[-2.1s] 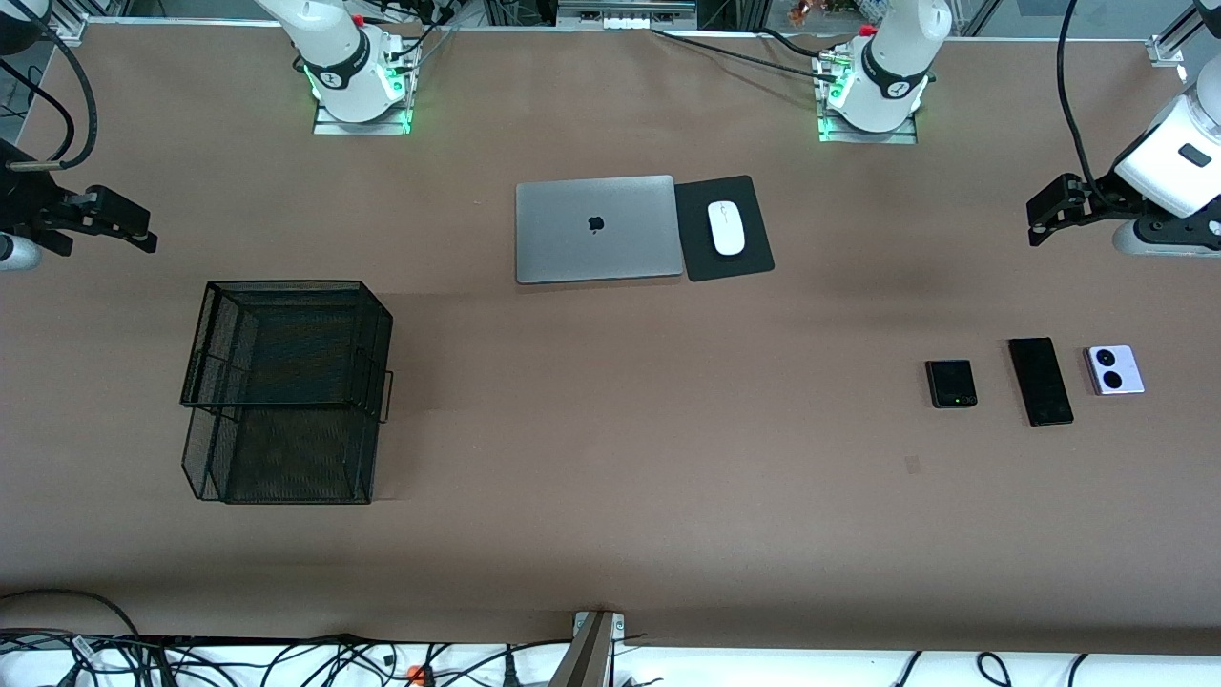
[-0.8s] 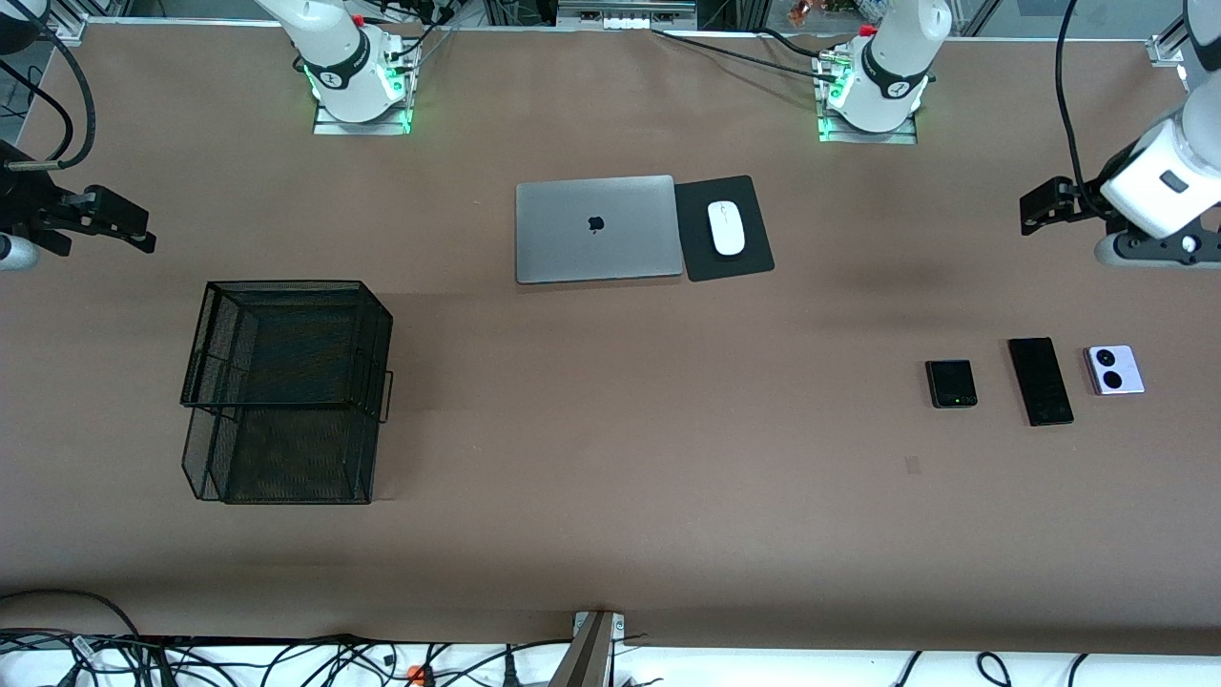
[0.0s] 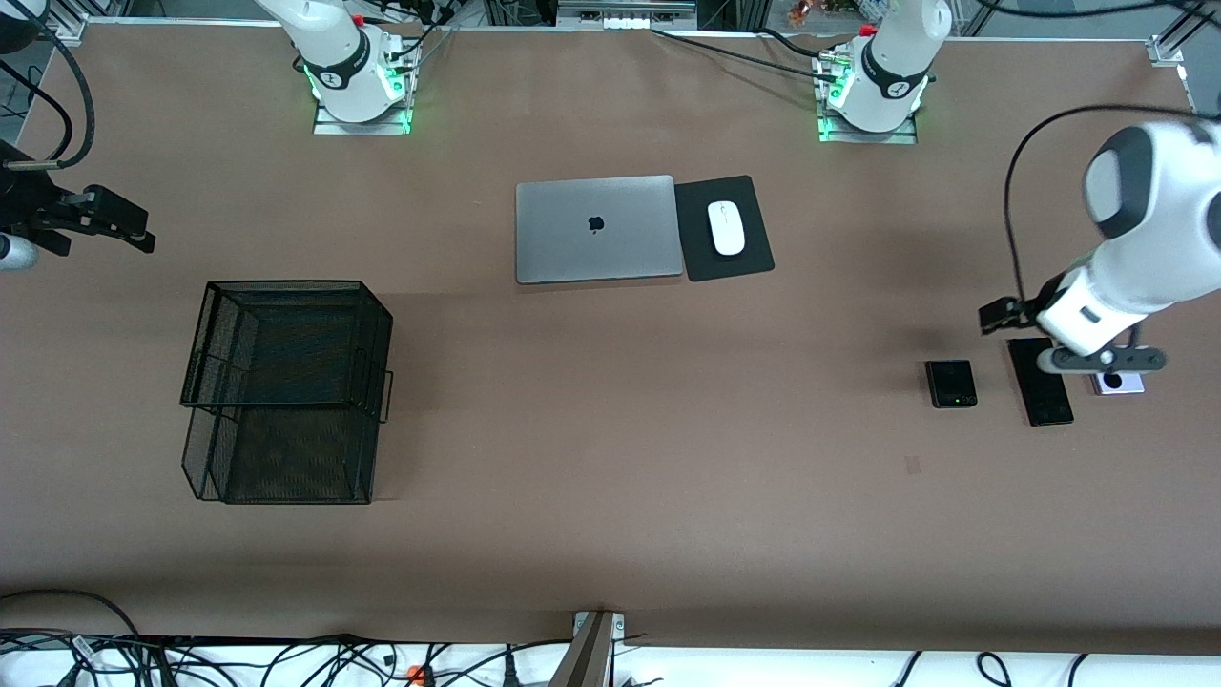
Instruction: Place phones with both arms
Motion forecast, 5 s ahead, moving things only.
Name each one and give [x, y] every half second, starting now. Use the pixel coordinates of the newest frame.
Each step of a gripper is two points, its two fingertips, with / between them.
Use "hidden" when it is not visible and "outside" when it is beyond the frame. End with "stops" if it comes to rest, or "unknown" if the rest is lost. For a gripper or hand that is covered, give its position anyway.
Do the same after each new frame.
small square black folded phone: [950, 384] [950, 384] [950, 384] [950, 384] [950, 384] [949, 383] [935, 379] [916, 374] hidden hidden [622, 357]
robot's left gripper: [984, 330]/[1046, 330] [952, 378]/[1008, 379] [936, 380]/[988, 383] [933, 378]/[984, 381] [930, 379]/[979, 381] [933, 381]/[974, 382] [924, 371]/[967, 376] [837, 353]/[884, 368] [659, 343]/[703, 355] [611, 349]/[651, 356] [597, 353]/[645, 359]

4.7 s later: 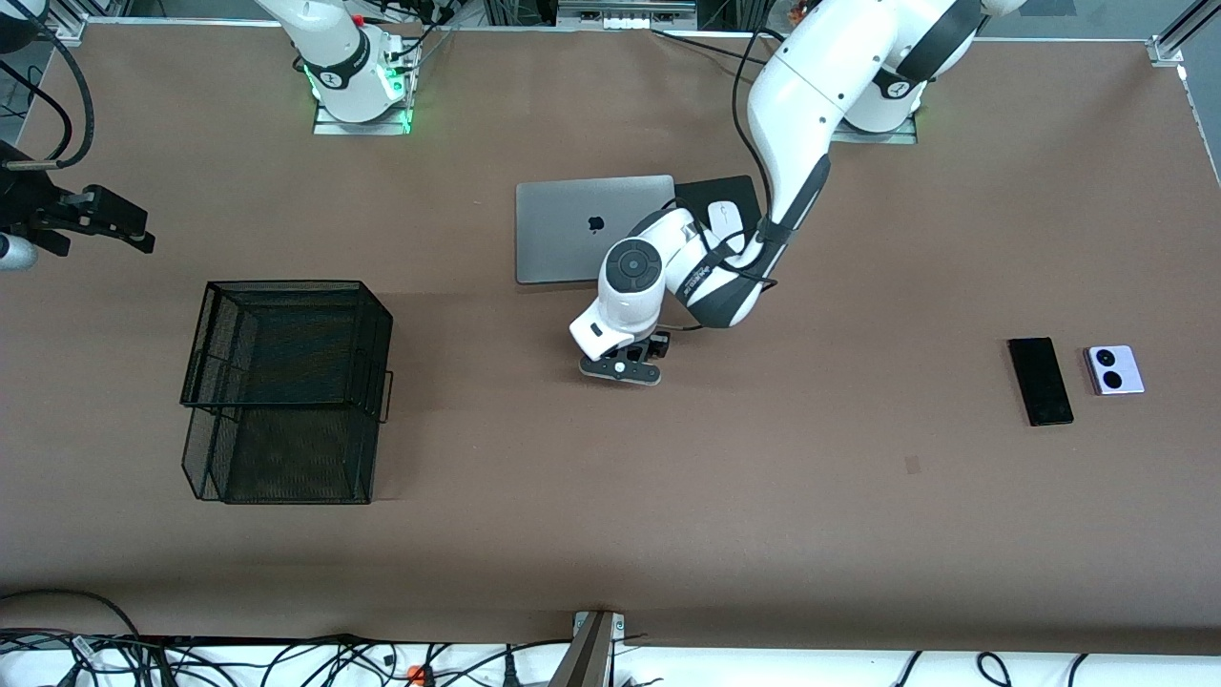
robot's left gripper: [603, 348]/[642, 354] [601, 357]/[650, 362] [688, 366]/[747, 362] [841, 381]/[903, 368] [963, 400]/[1029, 396] [1013, 416]/[1074, 417] [1008, 402]/[1062, 403] [1020, 393]/[1073, 391] [1018, 389]/[1067, 383] [1018, 390]/[1058, 385] [1011, 382]/[1052, 380]
robot's right gripper: [69, 248]/[148, 247] [70, 249]/[148, 247] [77, 250]/[155, 248] [229, 285]/[299, 282] [466, 254]/[532, 264] [586, 277]/[644, 291] [601, 322]/[652, 335] [597, 343]/[644, 356] [596, 351]/[643, 362] [601, 355]/[640, 364] [593, 356]/[634, 367]

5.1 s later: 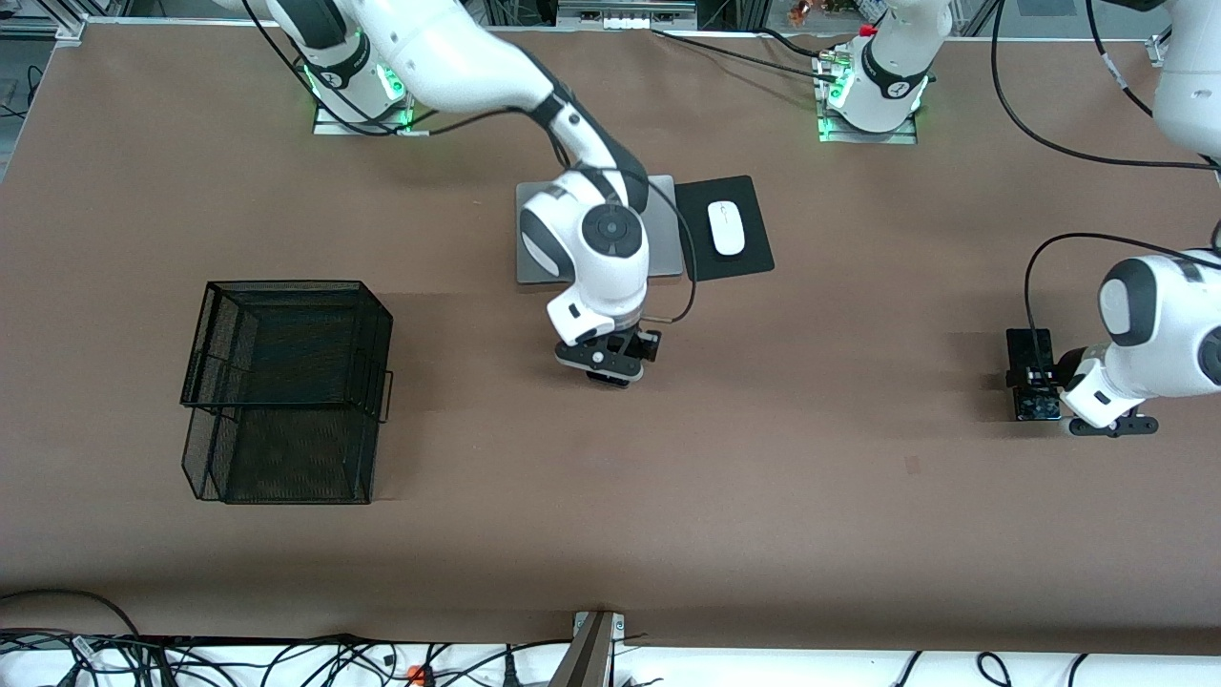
small square black folded phone: [612, 363] hidden hidden [225, 311] [232, 332] [238, 343] [244, 344] stops
long black smartphone: [1032, 374] [942, 364] [853, 353] [725, 352] [651, 353] [637, 353] stops
robot's left gripper: [1011, 380]/[1053, 379] [1000, 376]/[1046, 380] [871, 363]/[919, 373] [690, 352]/[736, 356] [625, 362]/[666, 362] [614, 358]/[654, 357] [631, 372]/[683, 367] [772, 364]/[833, 353] [936, 370]/[999, 361] [1059, 402]/[1122, 400] [1130, 393]/[1193, 394]
robot's right gripper: [591, 353]/[633, 364] [558, 305]/[608, 316] [400, 301]/[457, 305] [226, 298]/[281, 295] [215, 326]/[262, 322] [223, 341]/[267, 341] [210, 346]/[264, 345] [163, 312]/[227, 311] [268, 292]/[335, 297] [472, 302]/[535, 310] [607, 305]/[664, 308]

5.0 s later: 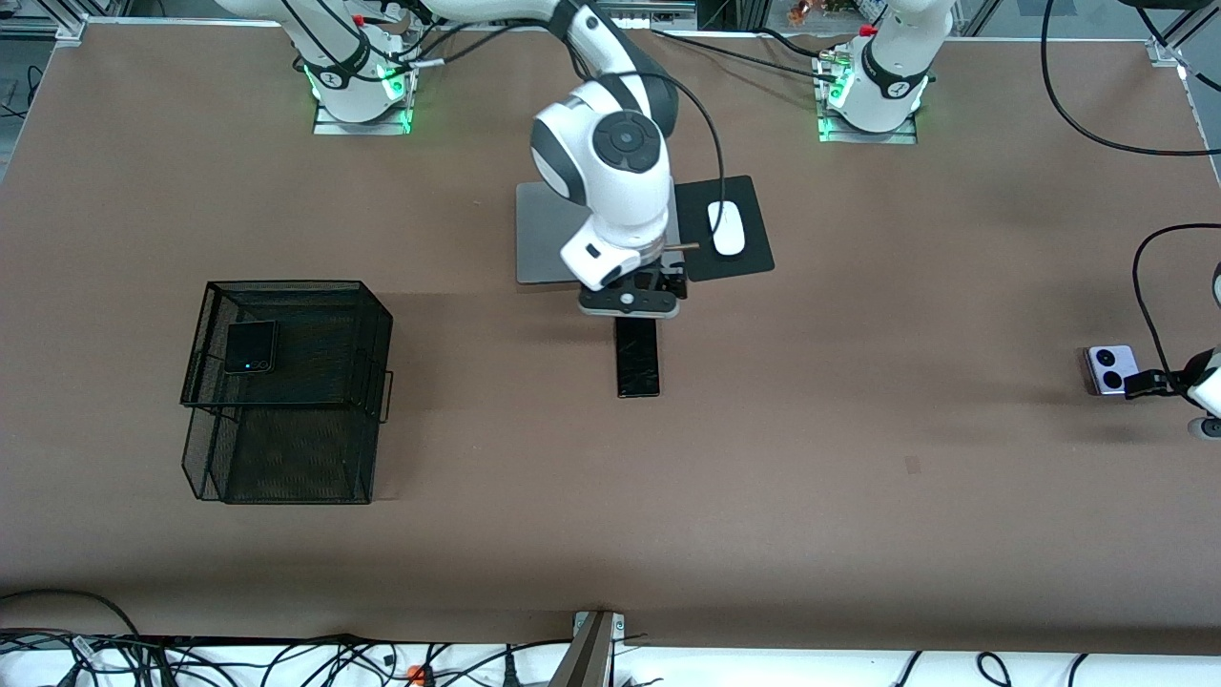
long black smartphone: [637, 353] [637, 353] [637, 353] [637, 353] [637, 353] [618, 334] [519, 320] [366, 314] [308, 316] [312, 325] [315, 333]
lilac folded phone with two black circles: [1114, 370] [1114, 370] [1114, 370] [1113, 369] [1109, 365] [1028, 366] [859, 358] hidden hidden hidden hidden
robot's left gripper: [1130, 393]/[1193, 395] [1101, 387]/[1156, 390] [1093, 380]/[1141, 381] [1093, 382]/[1138, 386] [1090, 374]/[1140, 385] [1014, 374]/[1064, 389] [837, 361]/[887, 376] [651, 356]/[697, 364] [602, 355]/[645, 360] [575, 347]/[619, 353] [642, 361]/[697, 362]
robot's right gripper: [605, 304]/[662, 308] [616, 334]/[667, 336] [607, 352]/[656, 354] [611, 352]/[660, 353] [617, 354]/[656, 354] [610, 332]/[655, 334] [504, 304]/[557, 308] [313, 300]/[365, 300] [282, 308]/[328, 304] [283, 319]/[328, 316] [290, 327]/[336, 328]

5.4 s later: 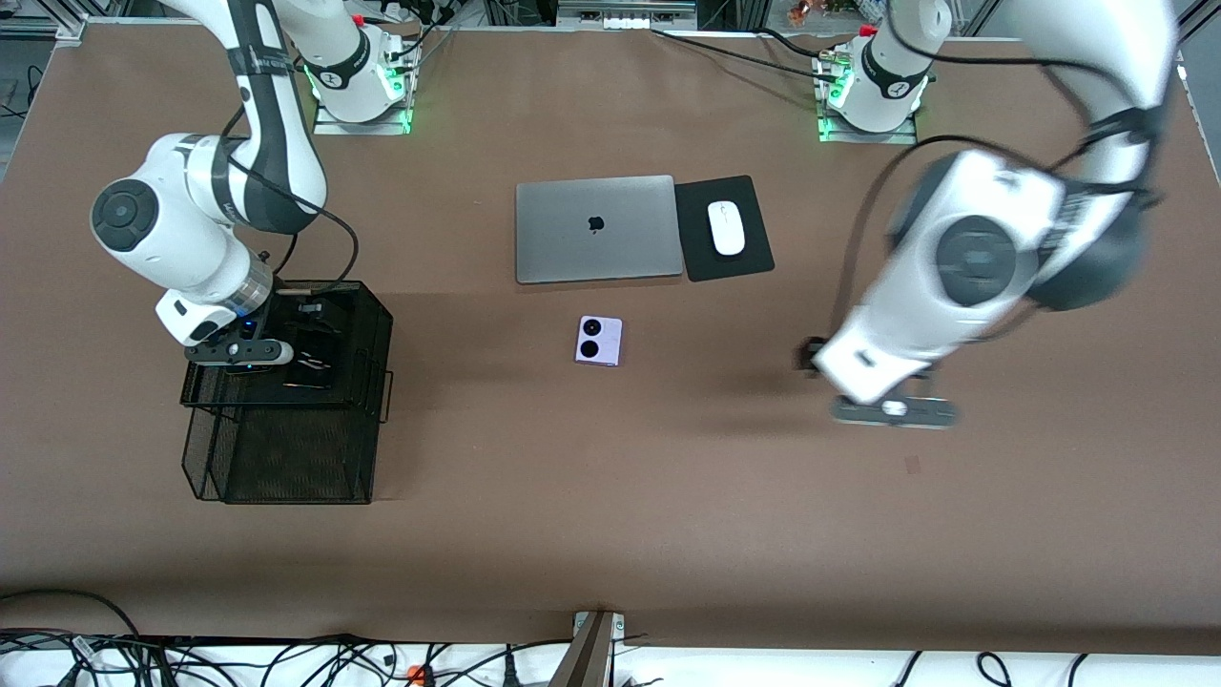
lilac folded phone with two black circles: [599, 340] [599, 340] [599, 340] [599, 340] [599, 340] [599, 340] [599, 339] [600, 336] [601, 333] [566, 324] [439, 341]
robot's left gripper: [812, 371]/[879, 374] [961, 341]/[1037, 354] [1039, 269]/[1120, 274] [1040, 256]/[1118, 261] [1032, 250]/[1110, 255] stops
robot's right gripper: [282, 334]/[337, 334] [255, 315]/[317, 310] [361, 291]/[425, 299] [528, 288]/[587, 301] [576, 311]/[629, 320] [573, 336]/[623, 344] [572, 344]/[620, 351] [578, 347]/[618, 352] [580, 344]/[622, 349] [546, 306]/[598, 313] [401, 347]/[457, 351]

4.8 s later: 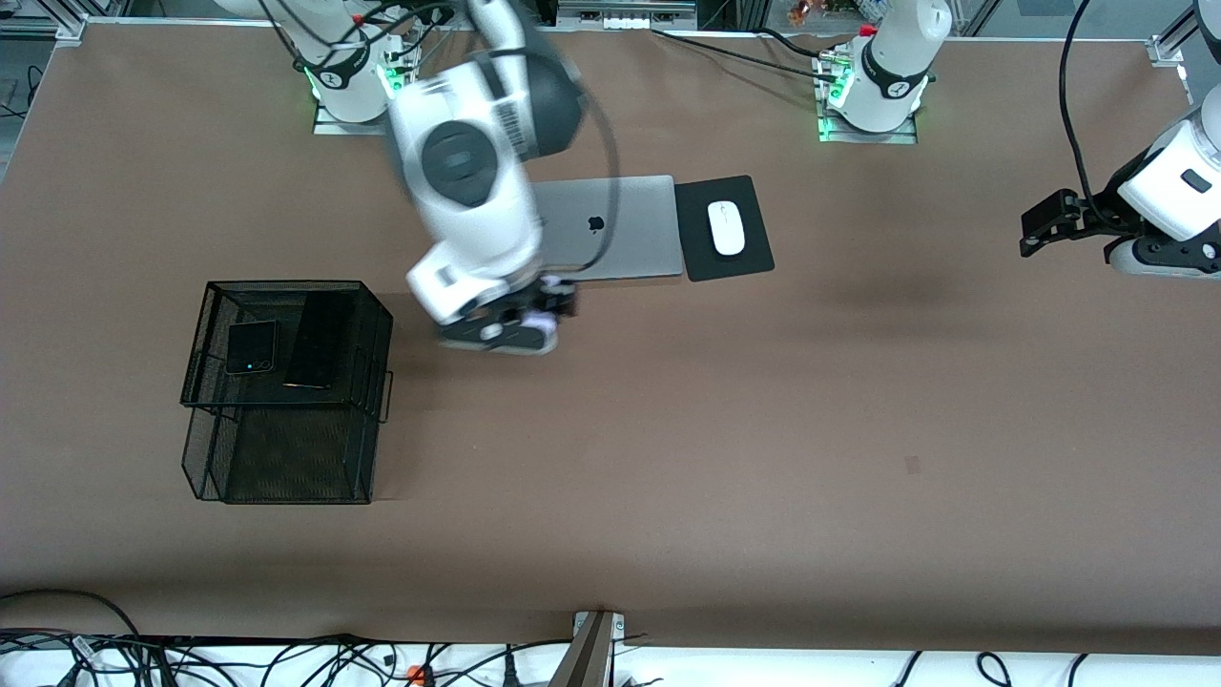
lilac folded phone with two black circles: [530, 317] [338, 368] [242, 411] [273, 444] [289, 452] stops
robot's right gripper: [492, 315]/[547, 321] [305, 376]/[361, 376] [211, 421]/[267, 416] [244, 453]/[294, 451] [258, 460]/[313, 460] [246, 448]/[304, 446] [200, 404]/[266, 398] [145, 336]/[217, 330] [112, 271]/[186, 266] [92, 251]/[168, 246] [84, 236]/[161, 234]

